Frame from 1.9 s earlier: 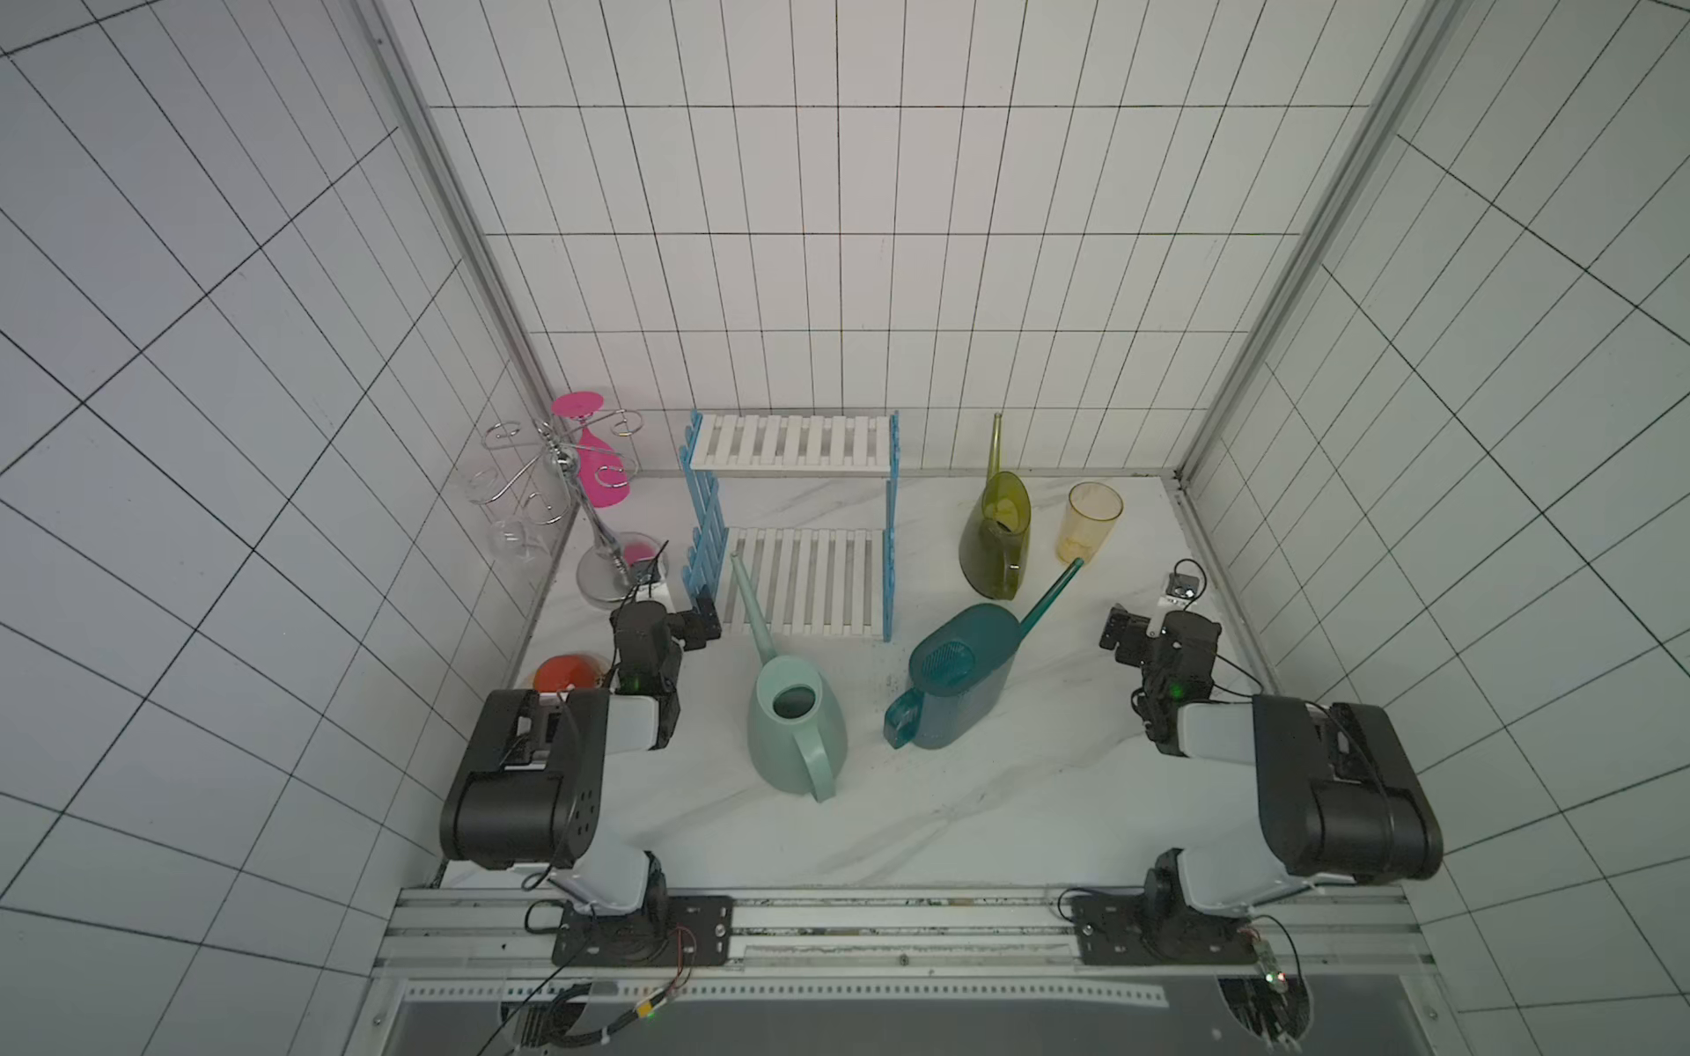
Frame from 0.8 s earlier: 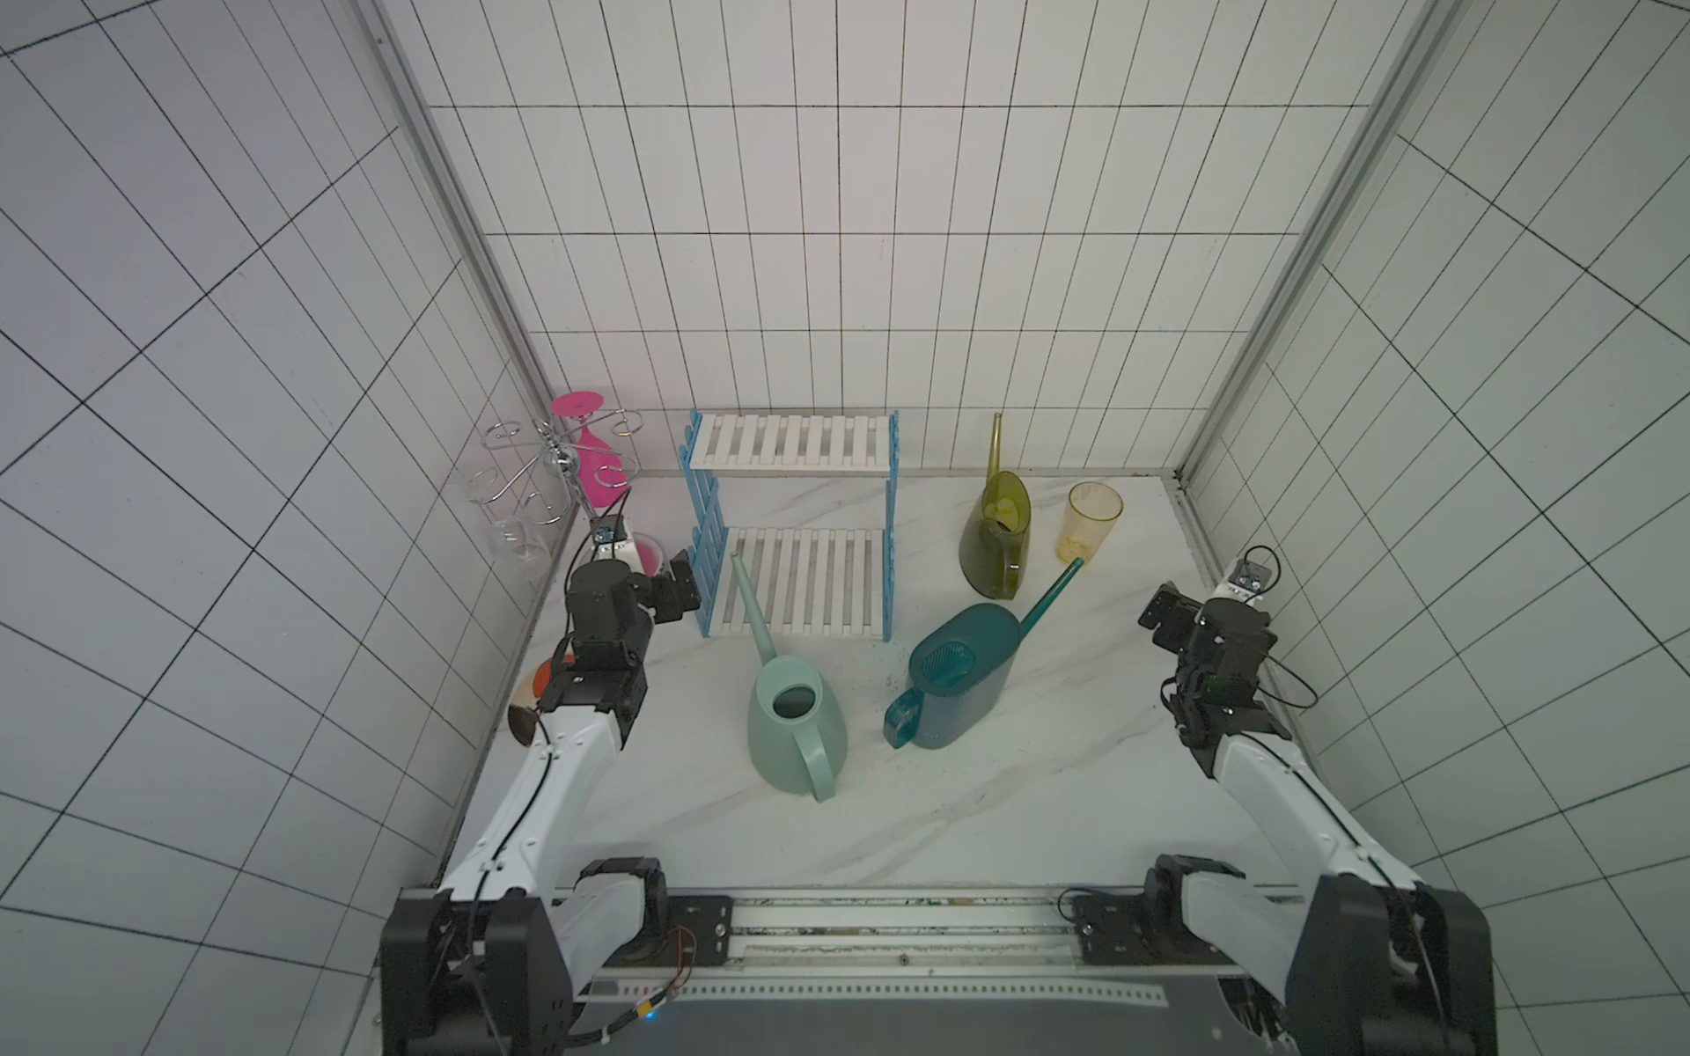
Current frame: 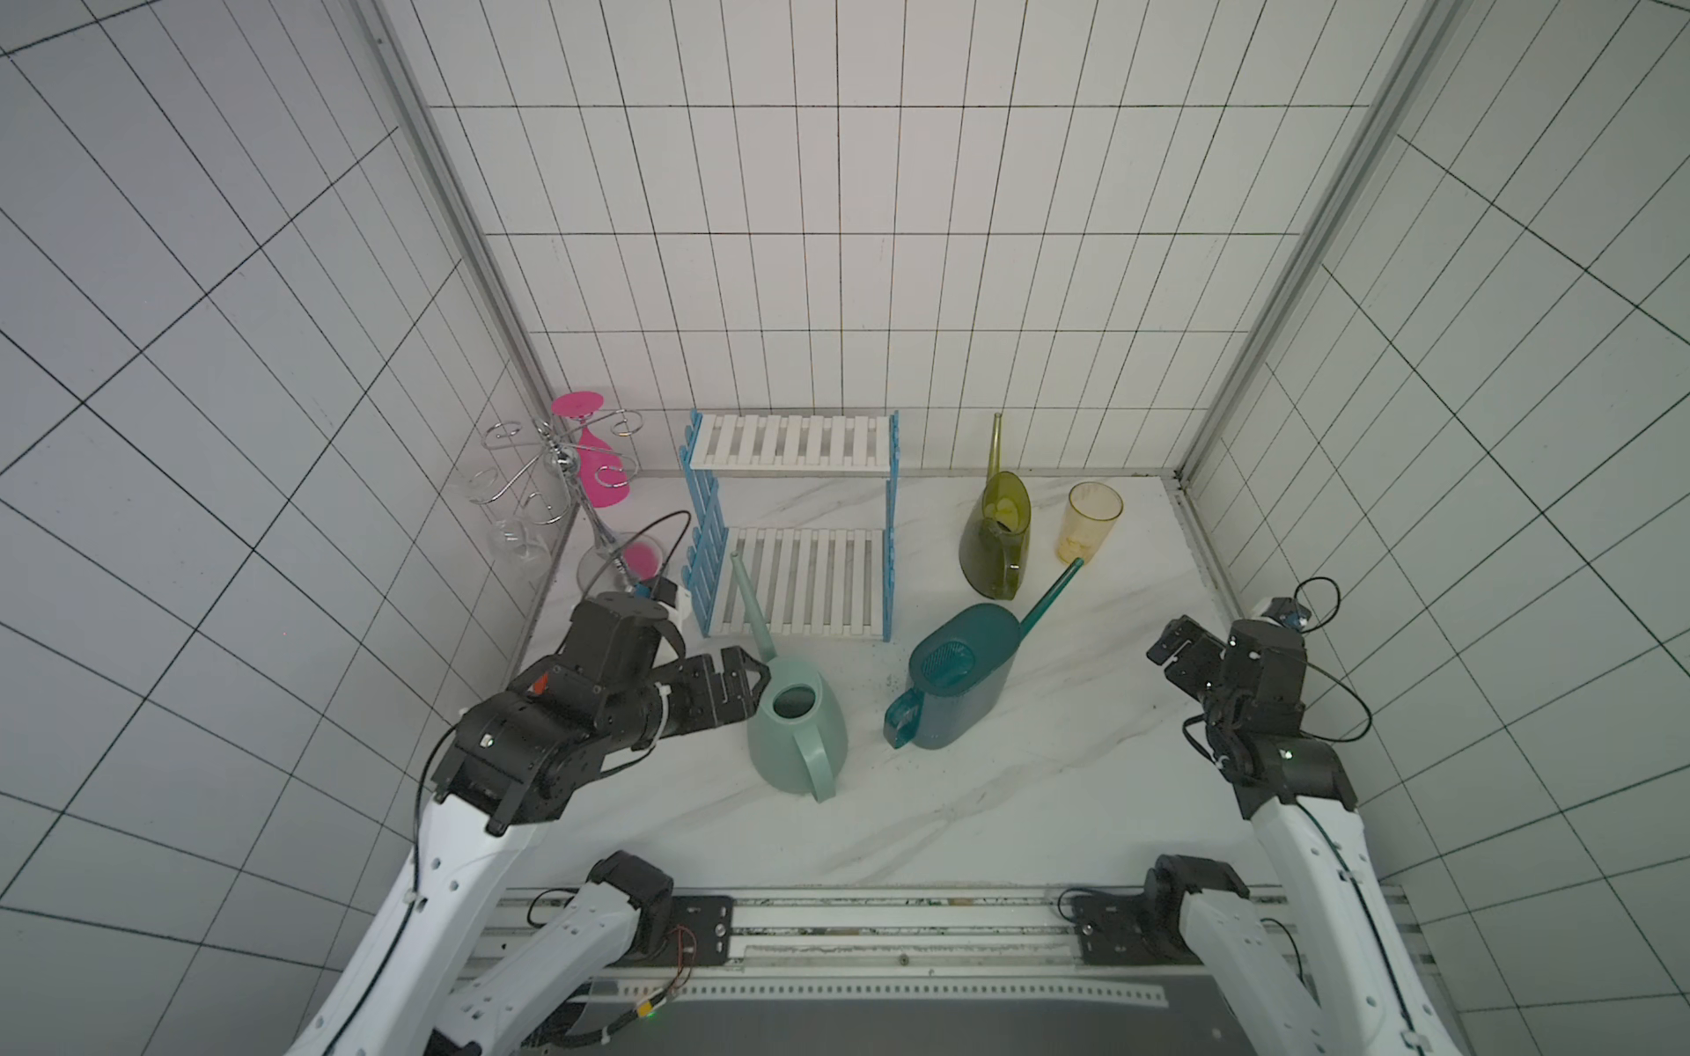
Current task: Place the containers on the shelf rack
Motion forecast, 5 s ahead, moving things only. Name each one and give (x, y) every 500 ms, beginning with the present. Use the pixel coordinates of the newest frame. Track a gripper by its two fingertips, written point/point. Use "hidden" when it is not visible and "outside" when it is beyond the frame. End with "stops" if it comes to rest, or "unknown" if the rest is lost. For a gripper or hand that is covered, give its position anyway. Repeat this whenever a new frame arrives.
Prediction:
mint green watering can: (795, 715) (795, 715) (795, 715) (780, 715) (774, 713) (769, 713) (768, 715) (770, 669) (769, 634) (766, 604) (763, 580)
robot's left gripper: (696, 692)/(767, 674) (745, 786)/(817, 779) (761, 774)/(833, 770) (712, 768)/(774, 762) (726, 768)/(761, 767) (738, 770)/(759, 770) (741, 744)/(762, 746) (739, 699)/(761, 702) (741, 667)/(761, 669) (737, 636)/(757, 638) (739, 606)/(757, 609)
robot's right gripper: (1169, 625)/(1235, 669) (1178, 640)/(1243, 688) (1174, 658)/(1238, 707) (1177, 656)/(1238, 707) (1184, 664)/(1246, 716) (1174, 654)/(1239, 699) (1175, 652)/(1240, 694) (1188, 646)/(1253, 688) (1082, 624)/(1137, 637) (927, 636)/(990, 612) (947, 621)/(1013, 599)

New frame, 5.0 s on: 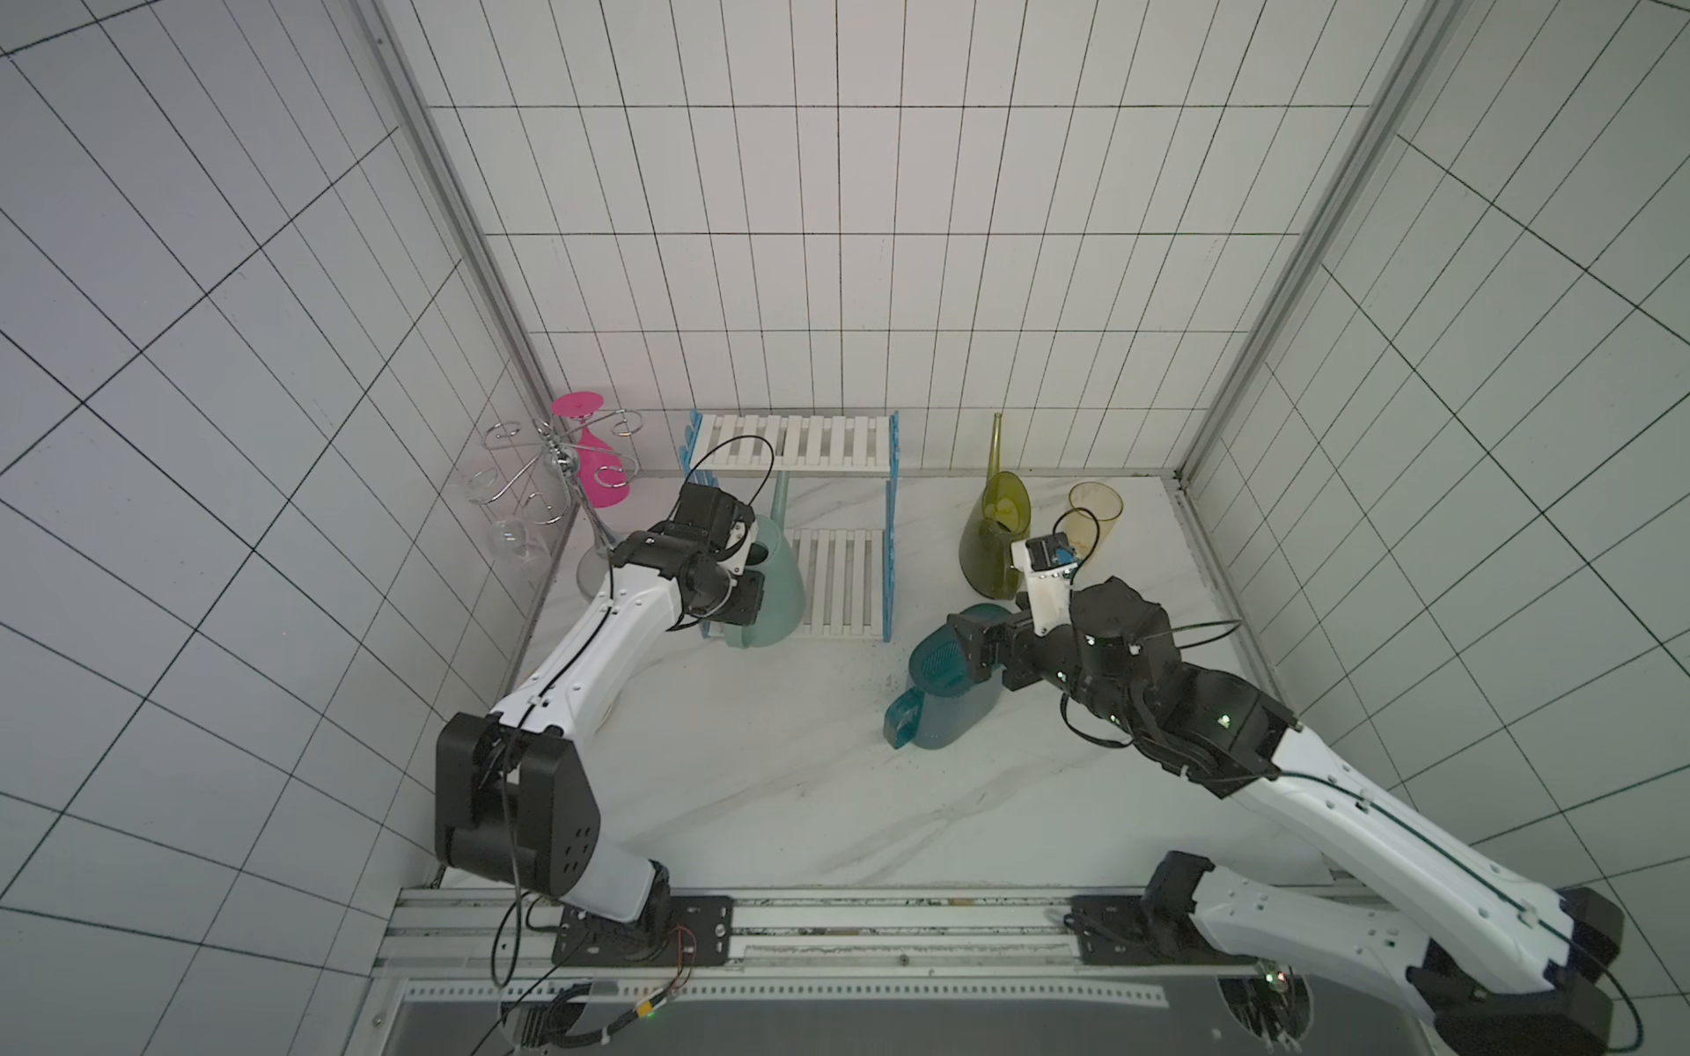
robot's left gripper: (738, 604)/(756, 607) (743, 588)/(761, 591) (741, 586)/(759, 588) (738, 587)/(764, 590) (715, 598)/(745, 602) (689, 621)/(744, 625) (693, 634)/(758, 646) (665, 625)/(736, 632) stops
robot's right gripper: (948, 621)/(1014, 599) (959, 628)/(1026, 607) (968, 630)/(1036, 611) (965, 633)/(1033, 614) (967, 633)/(1034, 615) (937, 650)/(1017, 646) (911, 654)/(992, 682) (876, 676)/(946, 709) (890, 698)/(938, 731) (896, 706)/(935, 734) (920, 721)/(937, 733)

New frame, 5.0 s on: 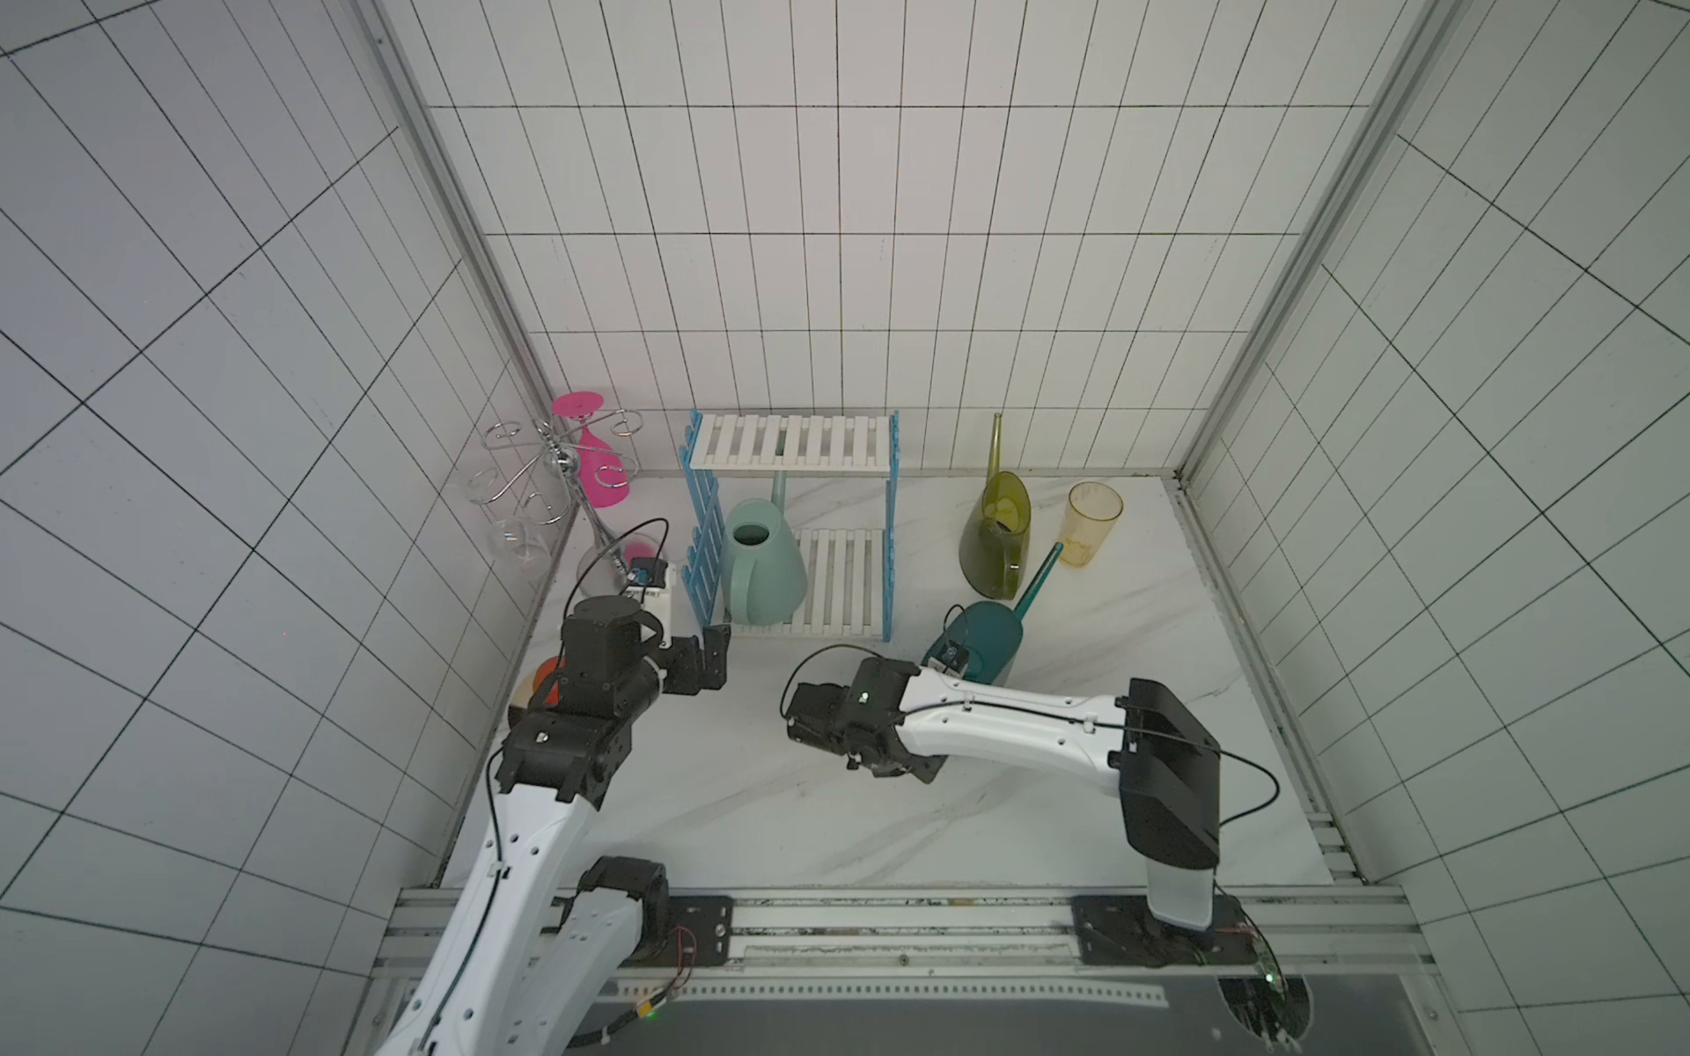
dark teal watering can: (969, 665) (969, 665) (967, 665) (964, 665) (932, 697) (873, 687) (868, 654) (859, 632) (856, 615) (849, 591) (839, 566)
robot's left gripper: (654, 626)/(726, 630) (657, 633)/(728, 637) (662, 636)/(732, 643) (668, 636)/(737, 646) (681, 638)/(748, 653) stops
robot's right gripper: (918, 720)/(937, 733) (929, 727)/(944, 736) (929, 738)/(946, 744) (955, 751)/(974, 751) (986, 771)/(1004, 765) (887, 760)/(904, 754) (862, 728)/(881, 726) (857, 712)/(874, 711) (846, 699)/(863, 699) (837, 668)/(854, 668) (833, 633)/(850, 634)

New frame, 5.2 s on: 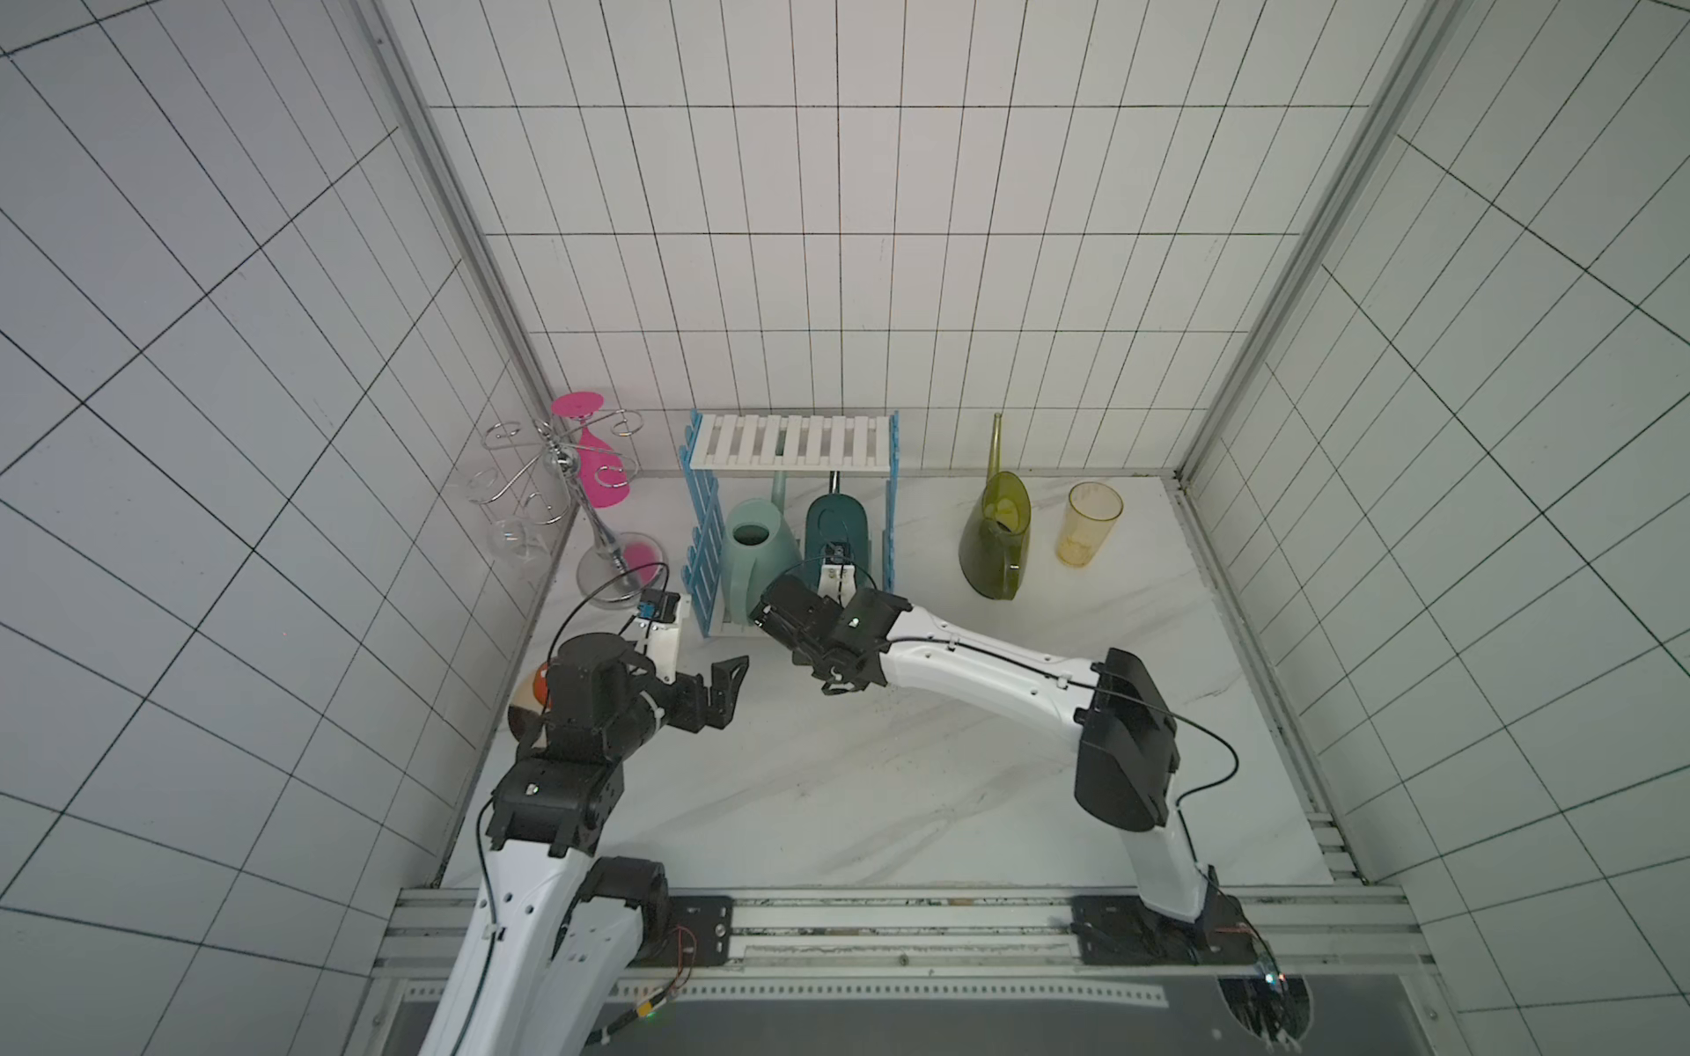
robot's left gripper: (678, 644)/(745, 661) (678, 644)/(745, 661) (676, 644)/(744, 661) (676, 644)/(744, 661) (676, 644)/(744, 662) (676, 645)/(744, 662) (676, 645)/(744, 662) (740, 622)/(788, 666) (805, 589)/(849, 636) (791, 598)/(837, 646) (770, 606)/(818, 650)
robot's right gripper: (827, 623)/(843, 624) (834, 613)/(850, 613) (842, 599)/(857, 600) (838, 596)/(853, 597) (830, 594)/(850, 596) (822, 593)/(850, 595) (821, 590)/(864, 591) (953, 606)/(1021, 613) (1016, 590)/(1080, 600) (989, 561)/(1044, 568) (994, 558)/(1020, 560)

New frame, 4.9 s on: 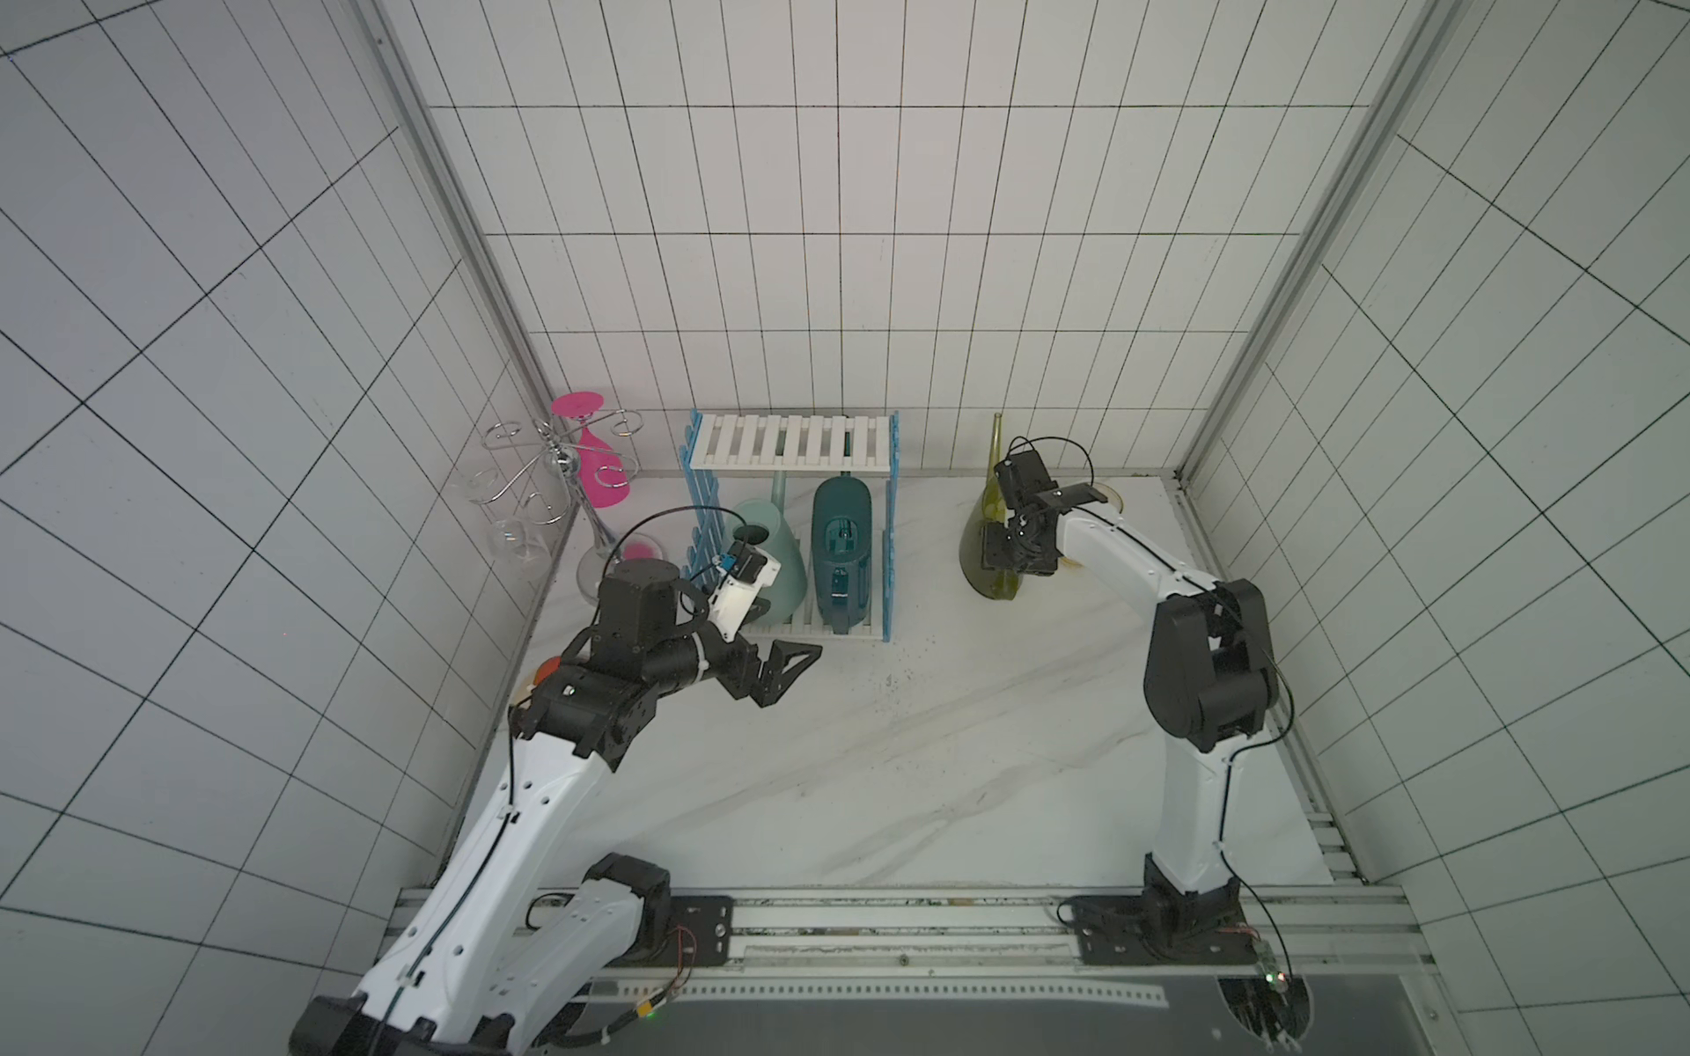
translucent olive watering can: (996, 531) (1001, 528) (990, 531) (988, 499) (947, 452) (868, 425) (850, 398) (845, 390) (842, 388) (839, 389) (827, 393)
robot's right gripper: (989, 559)/(1025, 562) (999, 562)/(1017, 564) (993, 564)/(1011, 564) (1007, 549)/(1028, 549) (970, 510)/(992, 507) (882, 479)/(904, 474) (864, 452)/(884, 447) (861, 445)/(881, 441) (859, 440)/(879, 437) stops

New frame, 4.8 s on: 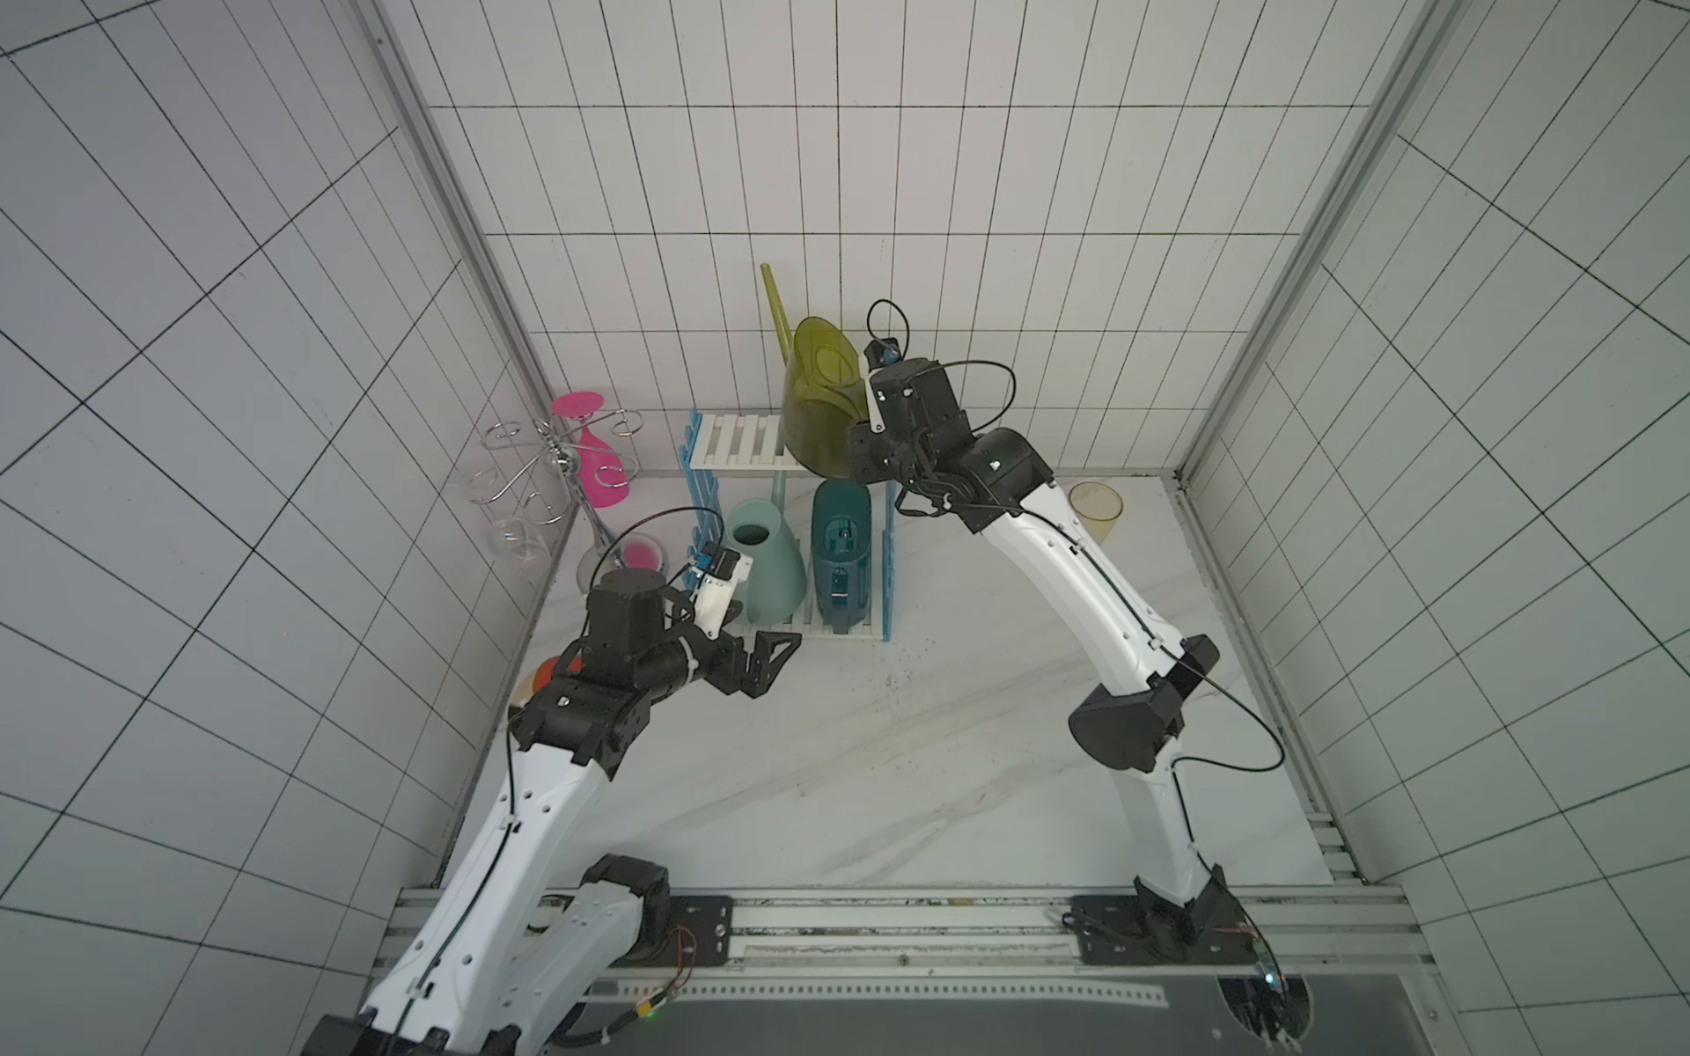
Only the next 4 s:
robot's left gripper: (742, 607)/(798, 638) (741, 606)/(797, 637) (742, 605)/(797, 637) (741, 605)/(796, 637) (711, 596)/(771, 625) (677, 628)/(737, 640) (654, 598)/(713, 595) stops
robot's right gripper: (855, 432)/(877, 429) (859, 430)/(878, 427) (851, 430)/(883, 425) (851, 449)/(892, 440) (973, 530)/(1044, 516) (1160, 630)/(1246, 654) (1149, 645)/(1220, 672) (1117, 616)/(1184, 632) (1121, 603)/(1186, 620)

